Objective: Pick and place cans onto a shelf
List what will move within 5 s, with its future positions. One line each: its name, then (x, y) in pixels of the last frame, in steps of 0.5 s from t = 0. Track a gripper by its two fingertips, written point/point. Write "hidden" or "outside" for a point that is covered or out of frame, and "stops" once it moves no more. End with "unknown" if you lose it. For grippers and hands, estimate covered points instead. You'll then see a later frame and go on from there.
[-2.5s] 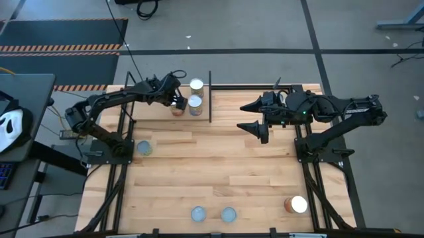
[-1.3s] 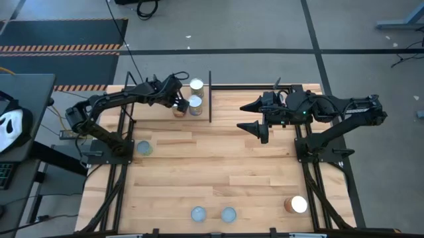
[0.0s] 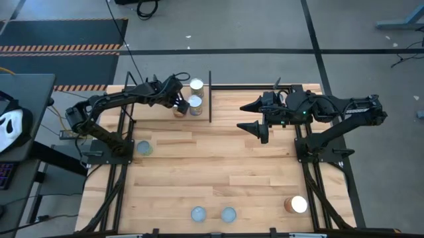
robot's left gripper: (174, 101)/(185, 106) (175, 99)/(185, 104) (171, 99)/(182, 105) (171, 100)/(183, 103) (168, 96)/(181, 98) (159, 76)/(172, 80) (149, 58)/(163, 61) (149, 58)/(163, 62) (148, 62)/(163, 65) stops

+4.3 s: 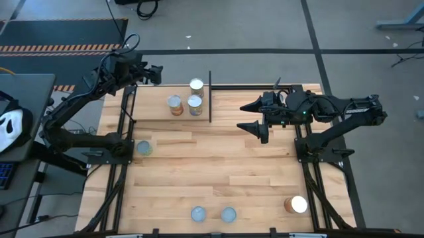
robot's left gripper: (148, 63)/(163, 67) (148, 63)/(163, 67) (148, 63)/(163, 67) (148, 63)/(163, 67) (150, 55)/(164, 58) (167, 70)/(178, 75) (168, 78)/(179, 84) (162, 85)/(167, 98) (172, 102)/(170, 119) (174, 119)/(165, 139) (178, 123)/(169, 138)

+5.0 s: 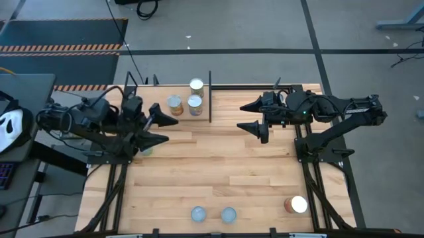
robot's left gripper: (178, 123)/(169, 138) (177, 136)/(161, 153) (171, 147)/(151, 167) (169, 153)/(150, 176) (181, 132)/(172, 155) (195, 108)/(193, 127) (195, 119)/(198, 134) (192, 132)/(193, 148) stops

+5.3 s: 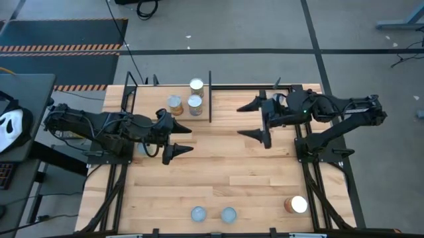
orange can with white lid: (296, 204) (296, 204) (296, 204) (296, 204) hidden hidden hidden hidden hidden hidden (214, 152)
robot's right gripper: (238, 133)/(237, 112) (261, 172)/(254, 155) (286, 207)/(279, 192) (295, 202)/(293, 183) (301, 216)/(295, 195) (304, 215)/(299, 194) (304, 217)/(297, 196) (305, 212)/(297, 193) (294, 200)/(290, 186) (234, 168)/(239, 156) (217, 160)/(223, 149)

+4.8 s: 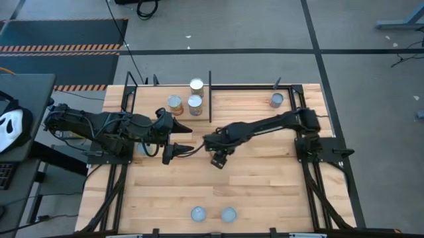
robot's right gripper: (220, 160)/(226, 149) (215, 161)/(222, 148) (221, 170)/(226, 153) (244, 184)/(243, 164) (244, 201)/(240, 181) (226, 174)/(235, 161) (220, 161)/(233, 156) (221, 140)/(234, 140) (218, 135)/(231, 137) (216, 136)/(228, 140) (215, 135)/(228, 140)

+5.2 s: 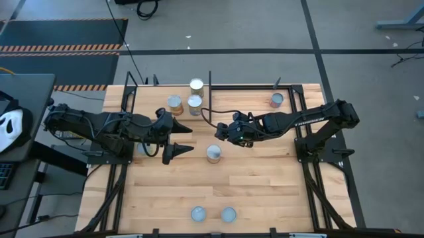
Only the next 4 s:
robot's left gripper: (192, 131)/(194, 148) (192, 131)/(194, 148) (192, 131)/(194, 148) (192, 131)/(194, 148) (193, 131)/(194, 147) (185, 107)/(192, 124) (192, 110)/(201, 123) (203, 148)/(208, 163) (200, 145)/(203, 160)
robot's right gripper: (215, 135)/(228, 140) (214, 135)/(226, 139) (214, 133)/(226, 136) (215, 134)/(227, 130) (212, 144)/(220, 134) (221, 128)/(228, 115) (249, 116)/(250, 98) (267, 128)/(264, 110) (265, 127)/(265, 111)

